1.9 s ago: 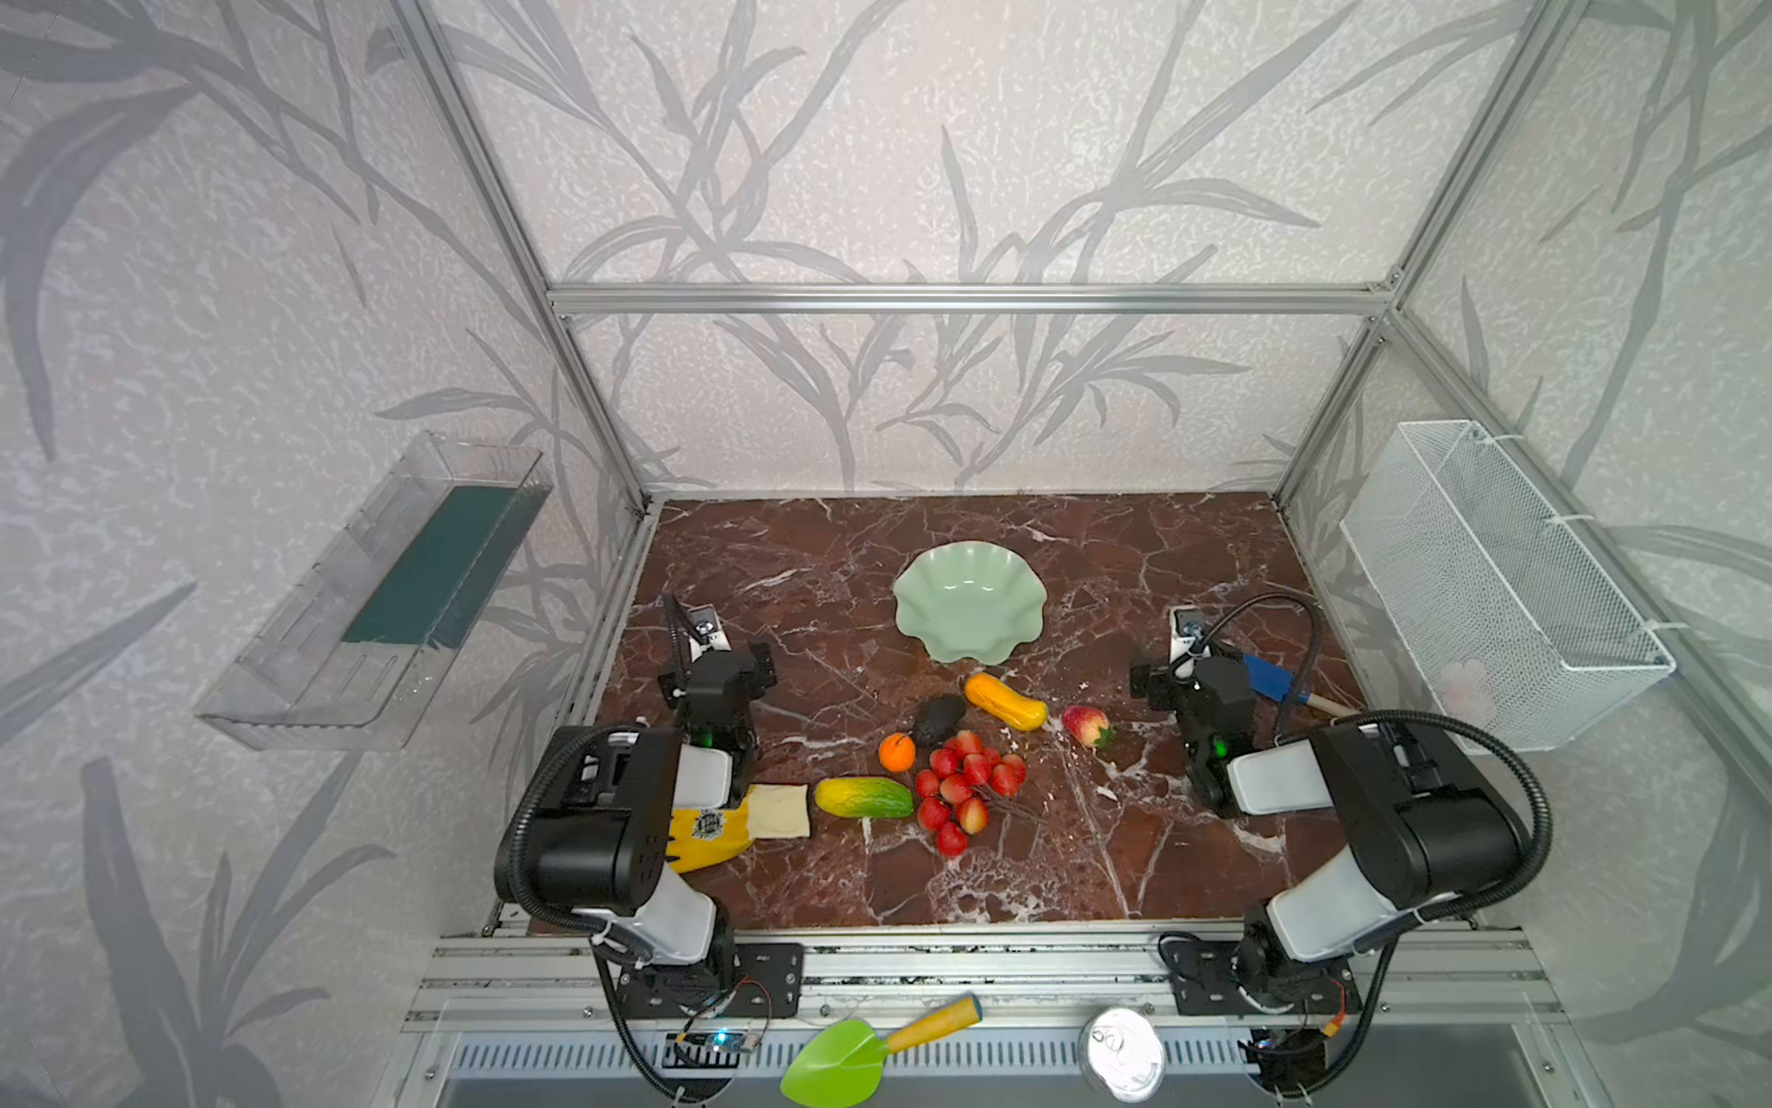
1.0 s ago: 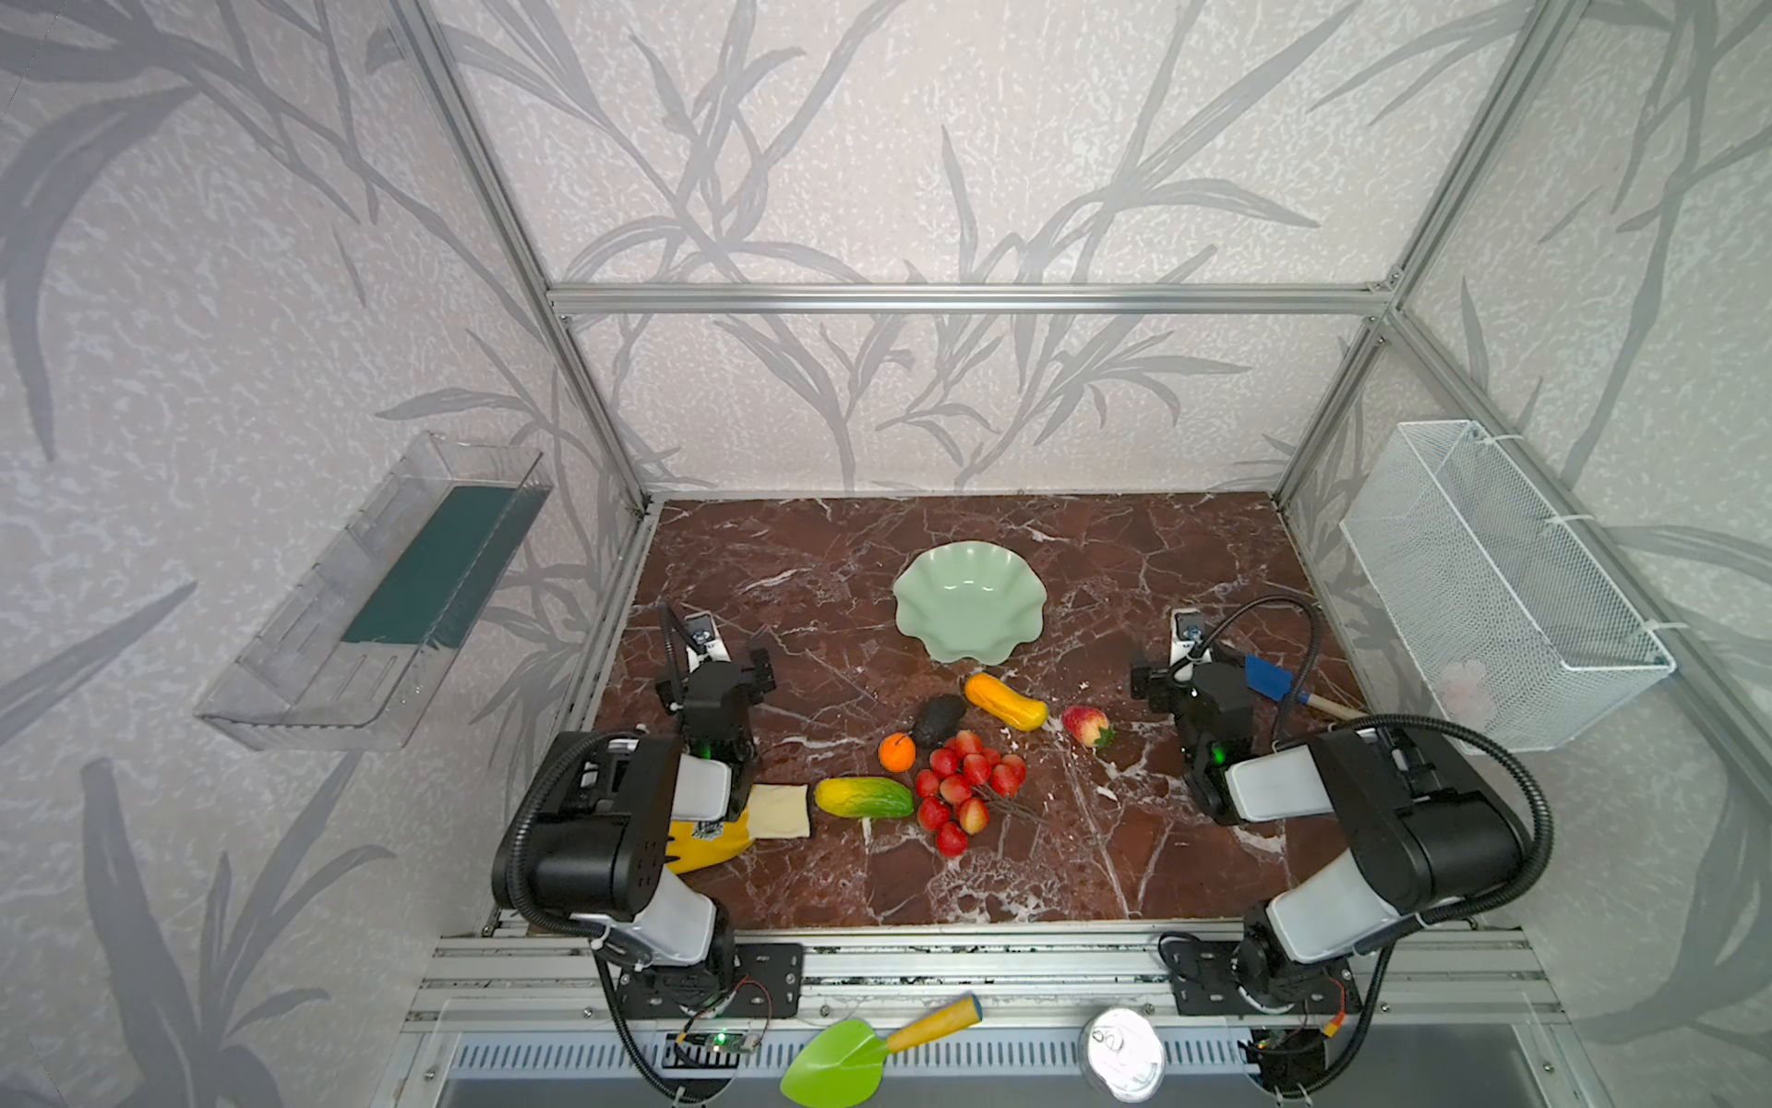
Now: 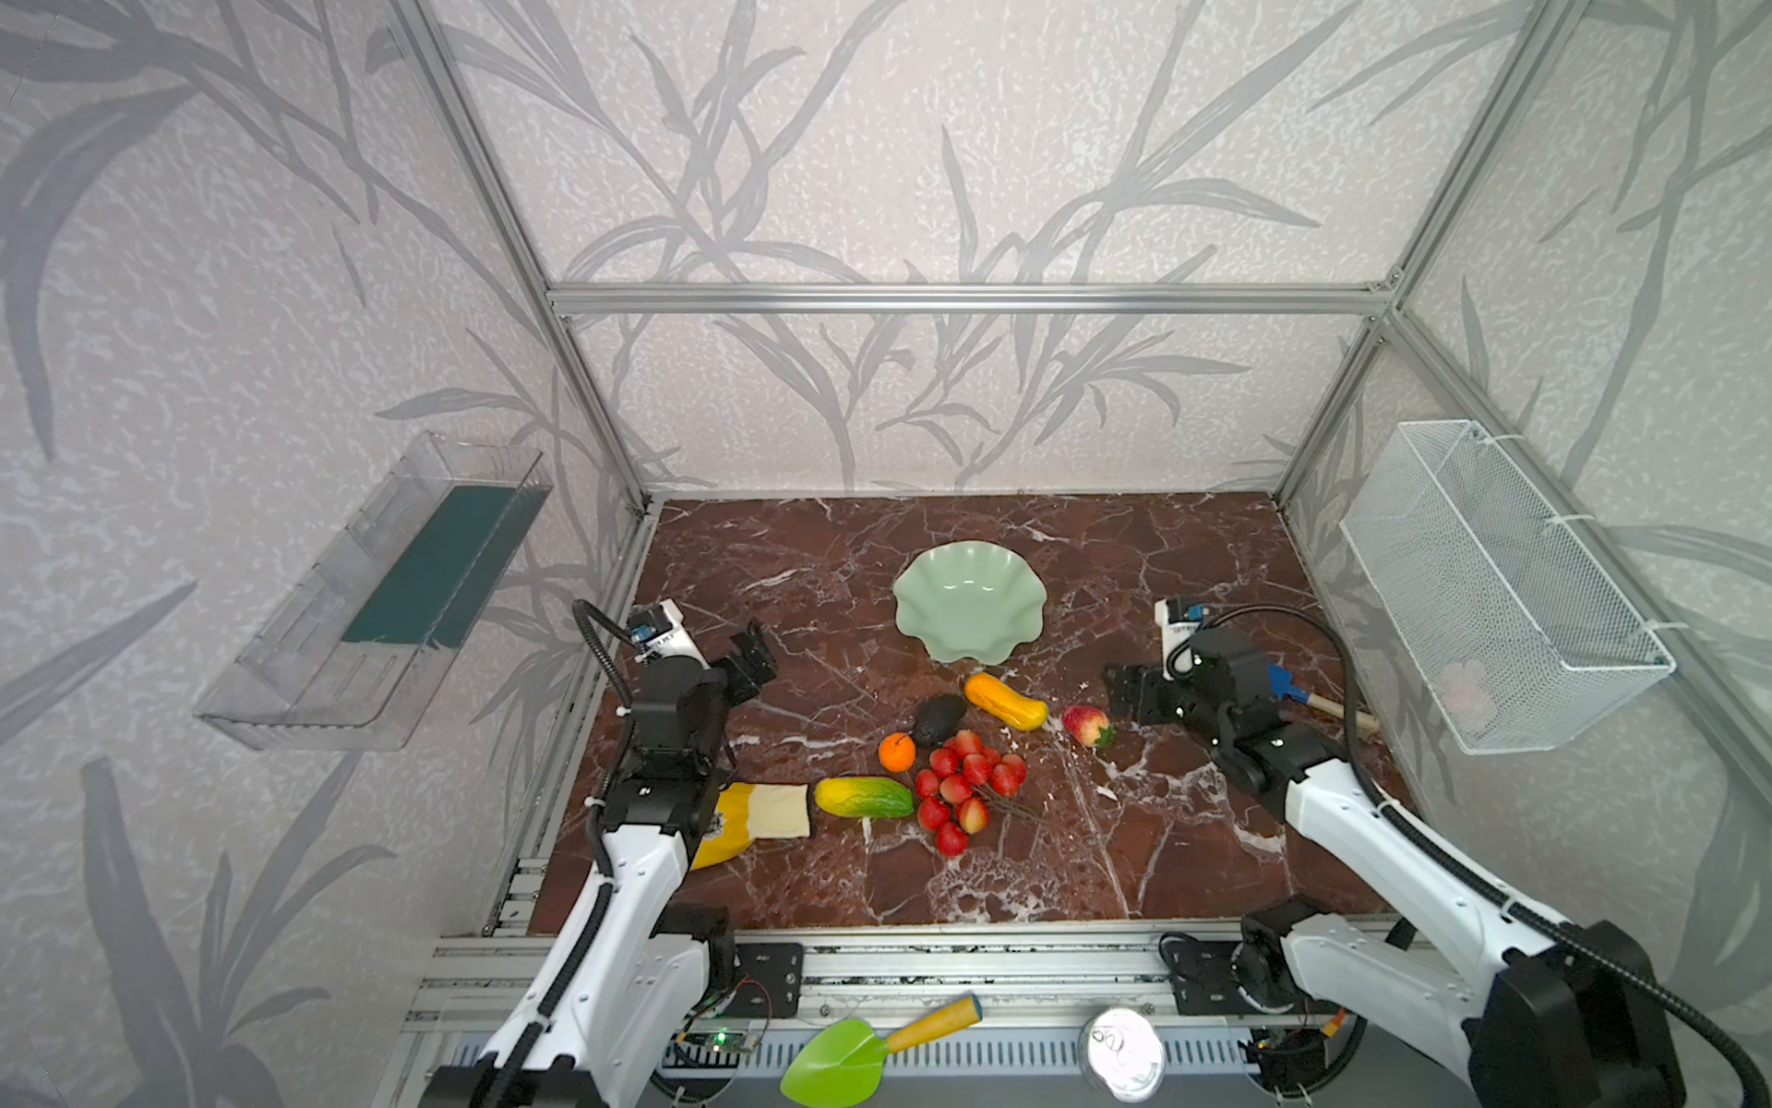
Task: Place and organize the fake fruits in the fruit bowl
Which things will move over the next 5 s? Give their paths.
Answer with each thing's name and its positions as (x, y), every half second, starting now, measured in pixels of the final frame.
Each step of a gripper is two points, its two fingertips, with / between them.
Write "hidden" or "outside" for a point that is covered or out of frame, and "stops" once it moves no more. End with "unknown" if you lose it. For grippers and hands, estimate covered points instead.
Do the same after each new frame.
red strawberry: (1088, 729) (1088, 729) (1086, 712) (1045, 637) (983, 602) (964, 606) stops
robot's left gripper: (695, 645)/(754, 619) (700, 656)/(758, 629) (694, 663)/(752, 635) (702, 675)/(757, 646) (730, 702)/(780, 676) (769, 742)/(813, 718) (818, 795)/(869, 785) (836, 793)/(889, 781) (846, 795)/(900, 783) (860, 777)/(888, 770) (854, 761)/(899, 755)
robot's right gripper: (1101, 668)/(1159, 667) (1067, 738)/(1113, 734) (1076, 726)/(1103, 723) (1046, 645)/(1072, 640) (969, 608)/(991, 600) (945, 619)/(981, 606) (987, 593)/(1045, 575) (1015, 640)/(1076, 620) (1026, 653)/(1087, 633) (1030, 660)/(1092, 641) (1036, 664)/(1098, 646)

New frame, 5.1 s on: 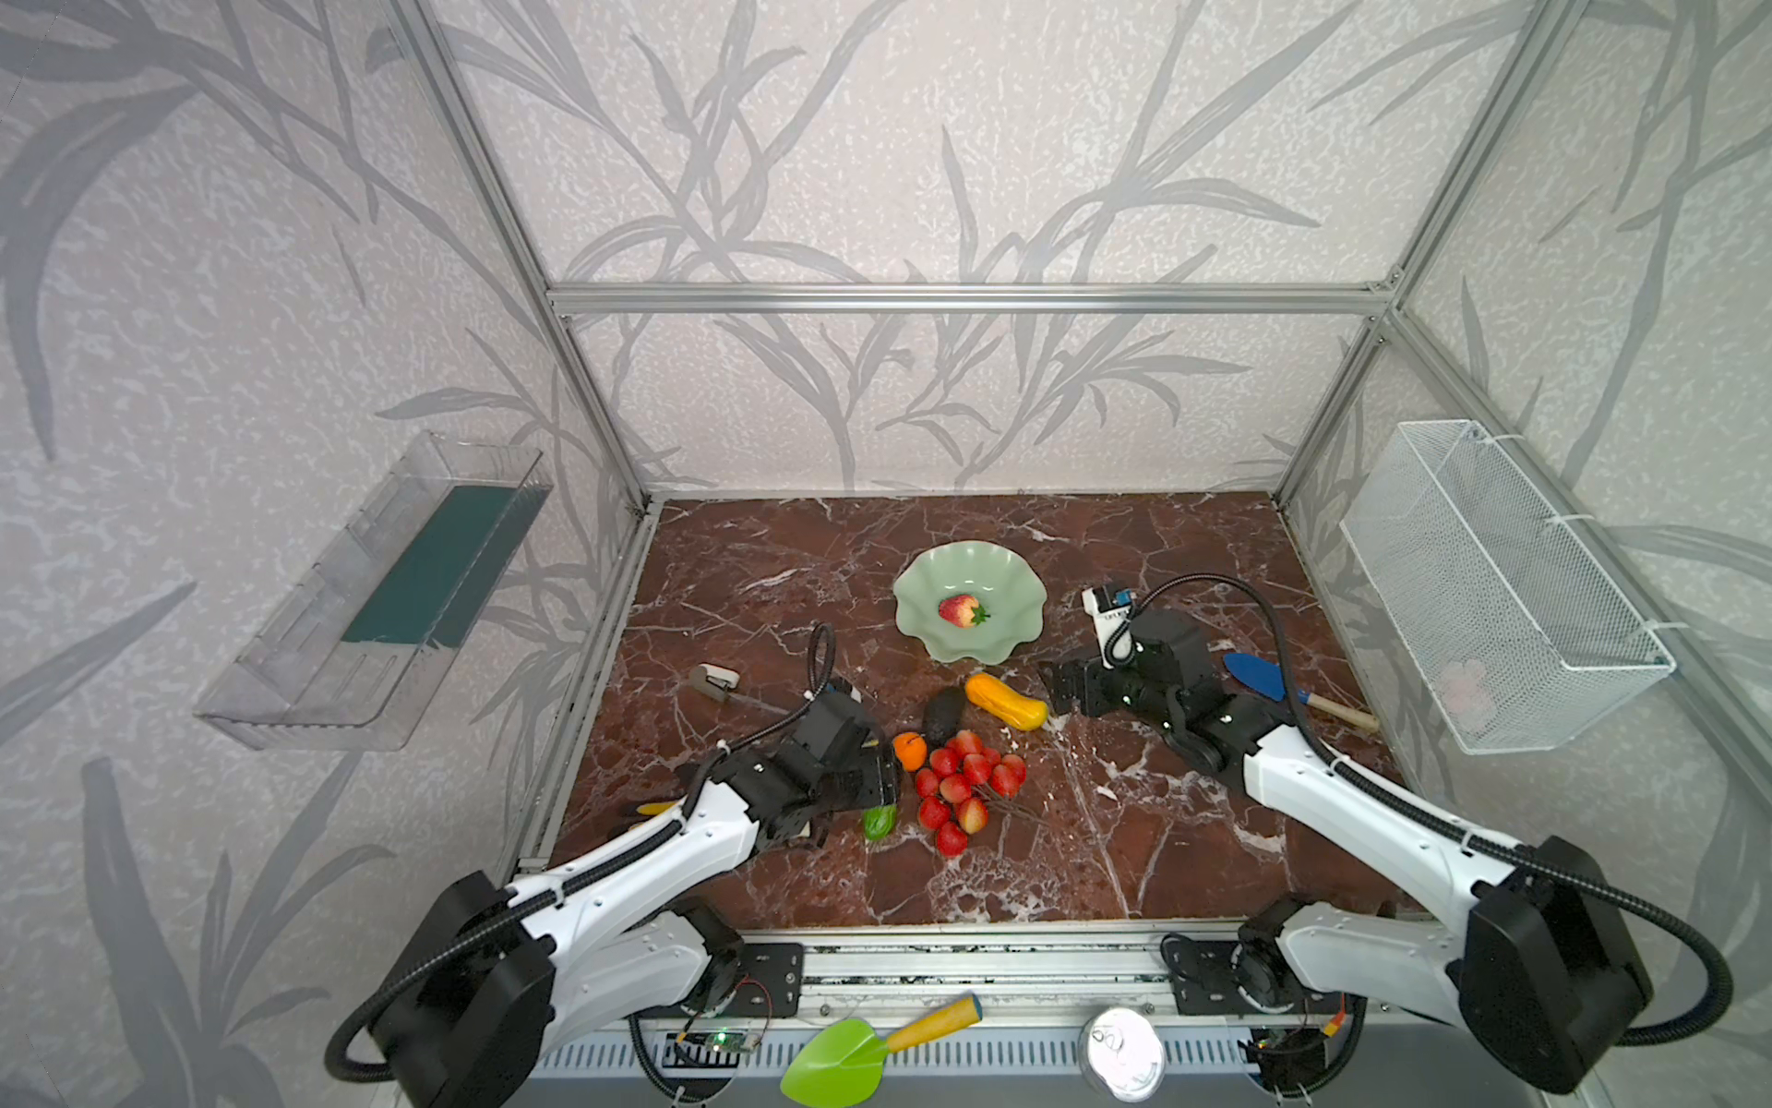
yellow-green mango: (878, 792) (875, 770) (888, 706) (922, 621) (950, 601) stops
long yellow-orange fruit: (1005, 701) (1005, 701) (1005, 701) (1005, 701) (1005, 701) (1005, 701) (1008, 702) (1020, 693) (1036, 643) (994, 571) (1002, 584)
robot's left gripper: (855, 772)/(902, 766) (860, 785)/(888, 782) (877, 685)/(903, 686) (920, 583)/(943, 585) (913, 577)/(956, 579) (828, 621)/(883, 620) (774, 683)/(831, 674) (777, 693)/(833, 681) (791, 698)/(844, 685) (809, 729)/(858, 721) (838, 738)/(884, 733)
robot's right gripper: (1038, 665)/(1100, 647) (1042, 668)/(1104, 651) (1047, 671)/(1110, 654) (1072, 706)/(1136, 688) (1062, 715)/(1124, 696) (1004, 699)/(1056, 675) (985, 715)/(1023, 690) (1031, 732)/(1055, 718) (1027, 665)/(1054, 654) (983, 589)/(1007, 580) (978, 595)/(1027, 578)

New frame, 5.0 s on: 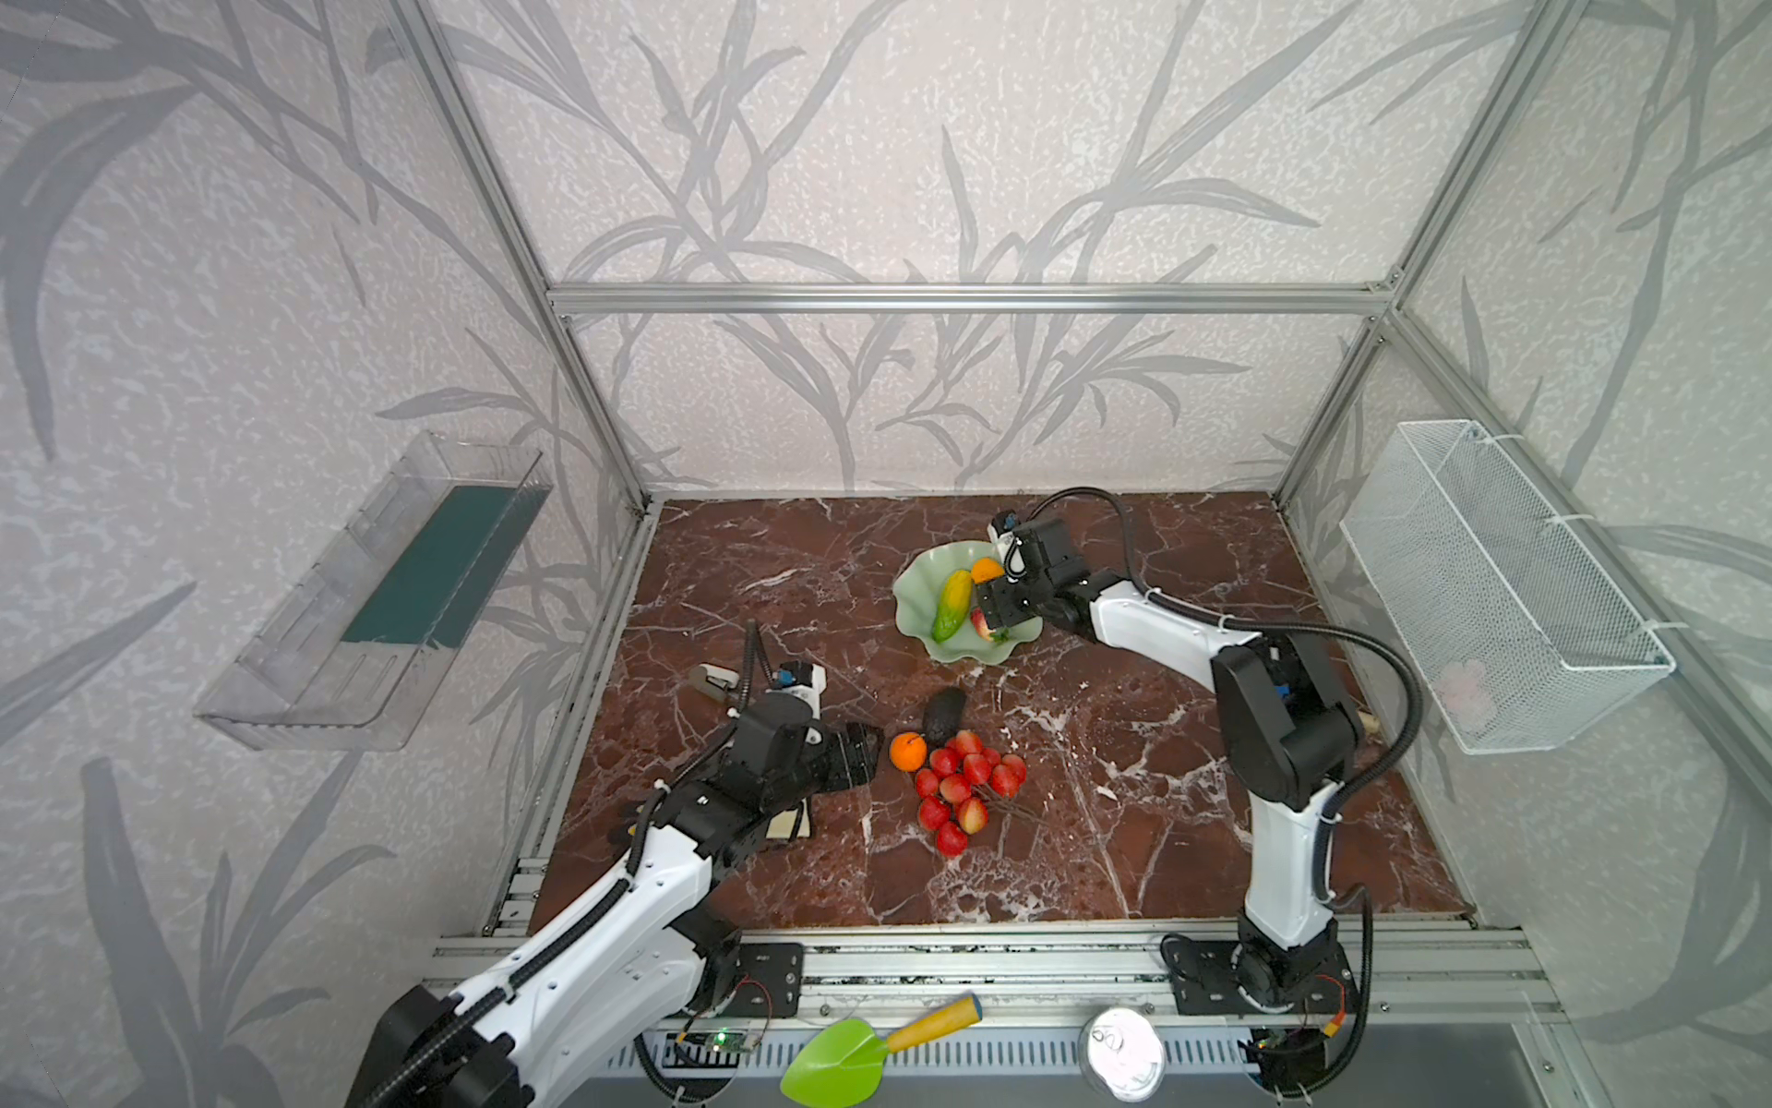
round orange: (908, 751) (908, 751) (907, 749) (905, 728) (903, 681) hidden hidden (969, 634) (969, 634) hidden hidden
dark avocado: (944, 715) (944, 715) (944, 715) (944, 715) (944, 715) (944, 715) (944, 715) (943, 715) (939, 712) (929, 700) (923, 676)
robot's left gripper: (838, 738)/(884, 733) (874, 749)/(920, 749) (884, 738)/(926, 738) (891, 739)/(916, 739) (907, 633)/(933, 638) (956, 619)/(980, 624) (934, 602)/(976, 611) (813, 649)/(875, 654) (771, 687)/(840, 684) (757, 700)/(826, 696) (752, 703)/(821, 697)
robot's right gripper: (978, 595)/(1027, 578) (1032, 632)/(1091, 619) (1058, 662)/(1121, 648) (1065, 670)/(1130, 656) (1067, 675)/(1132, 661) (1087, 689)/(1155, 675) (1074, 703)/(1134, 689) (980, 716)/(1032, 688) (924, 720)/(973, 690) (916, 714)/(941, 699) (914, 682)/(937, 668)

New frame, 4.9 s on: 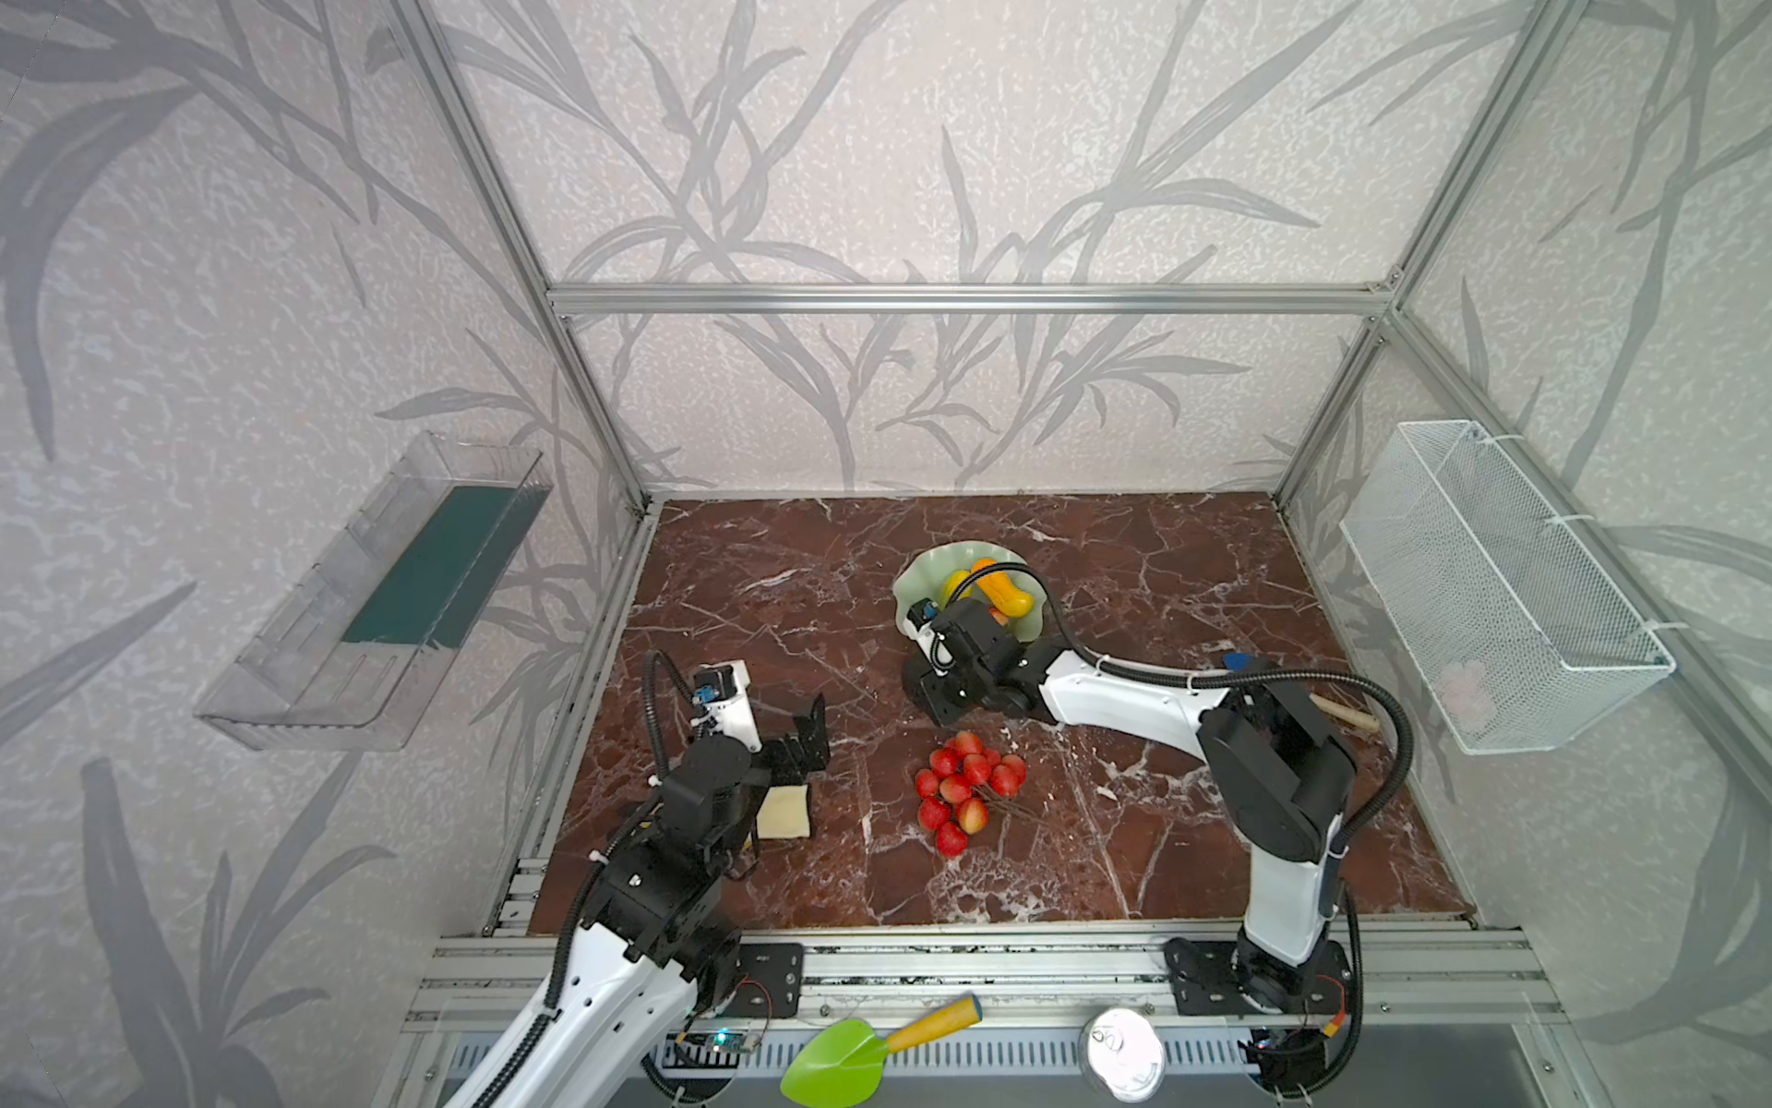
dark avocado: (922, 684) (927, 641) (930, 612) stops
bunch of red fruits: (963, 789) (963, 789) (963, 789) (963, 789) (963, 789) (961, 789) (970, 765) (956, 682) (950, 604) (950, 573) (951, 573)
robot's left gripper: (752, 703)/(821, 697) (751, 705)/(820, 699) (735, 715)/(804, 706) (741, 718)/(809, 709) (761, 707)/(828, 701) (763, 704)/(828, 697) (761, 703)/(825, 697) (757, 709)/(823, 703) (753, 716)/(818, 709) (734, 713)/(803, 704) (688, 695)/(766, 679)
robot's right gripper: (912, 696)/(934, 682) (929, 588)/(952, 578) (912, 614)/(948, 598) (973, 627)/(1017, 607) (1043, 795)/(1078, 777) (1019, 838)/(1046, 822) (1012, 818)/(1016, 815) (987, 749)/(991, 746) (966, 610)/(970, 608) (967, 611)/(991, 604) (1032, 632)/(1091, 614)

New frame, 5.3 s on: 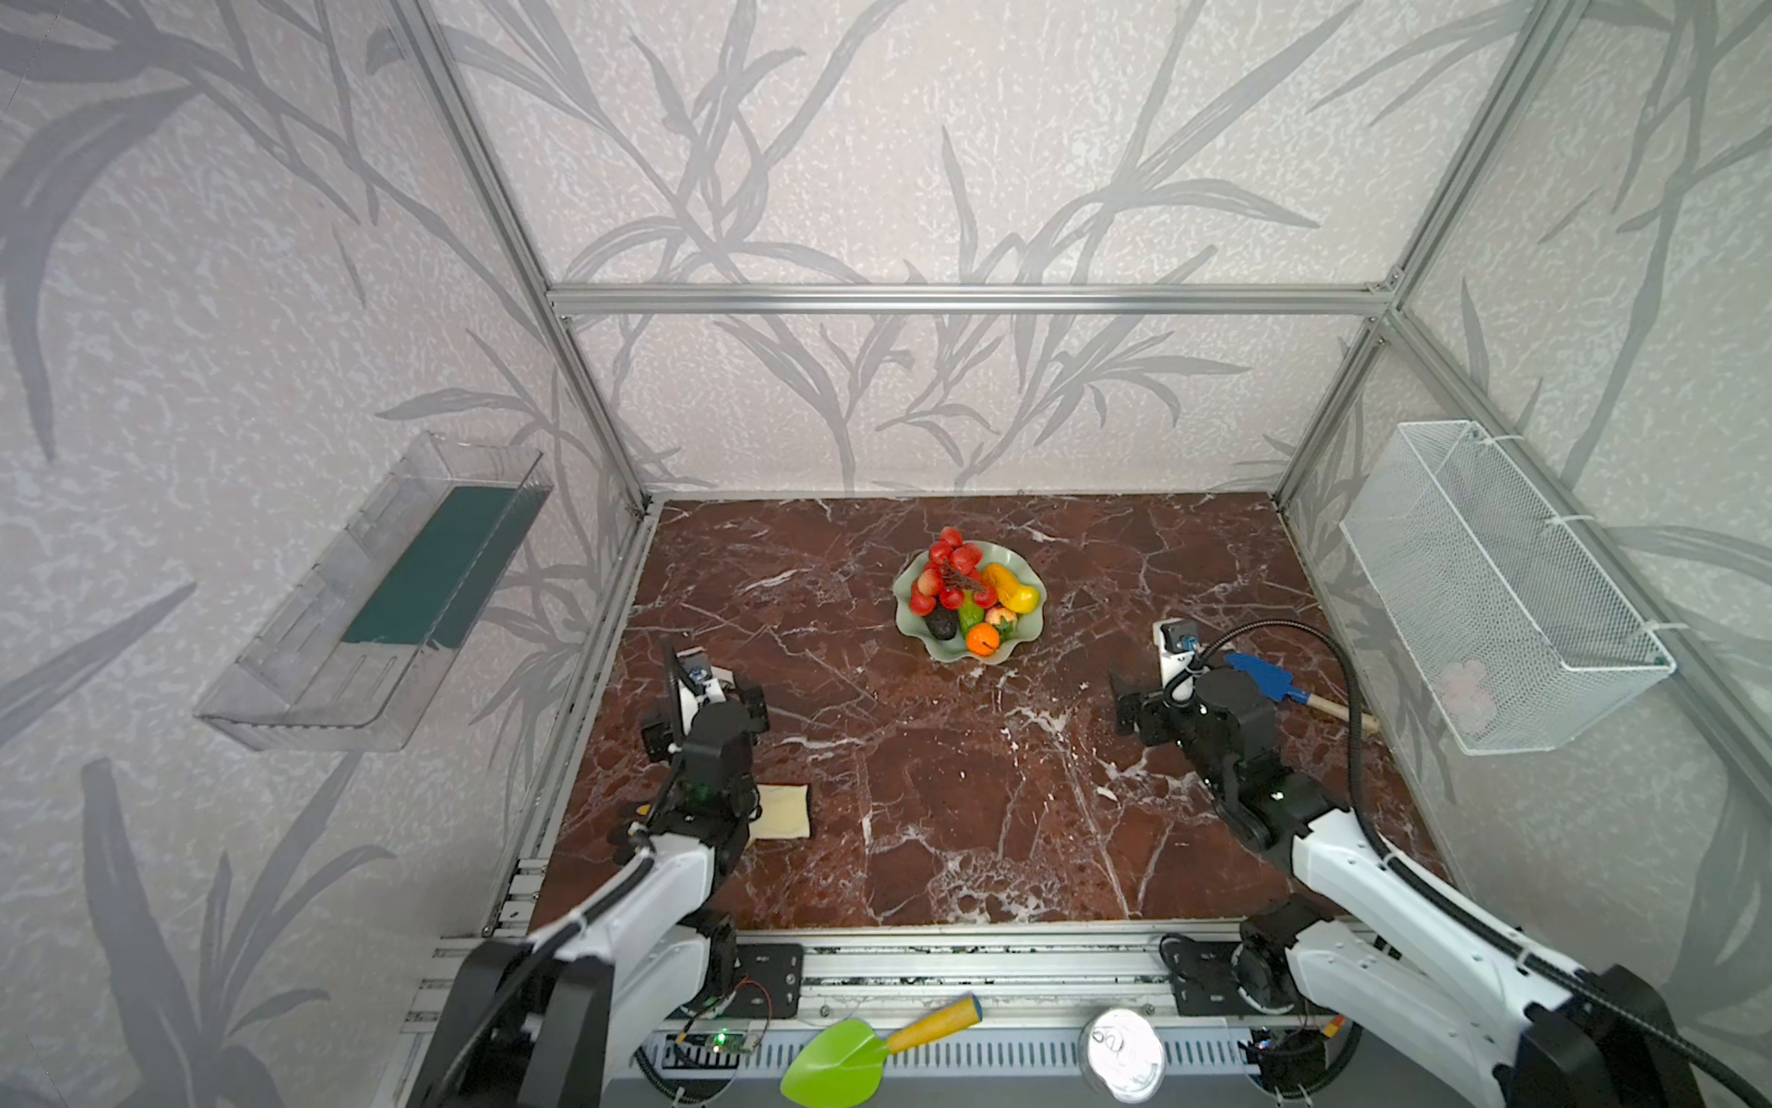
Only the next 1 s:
robot's left gripper: (660, 691)/(733, 670) (677, 654)/(744, 637) (676, 645)/(742, 629)

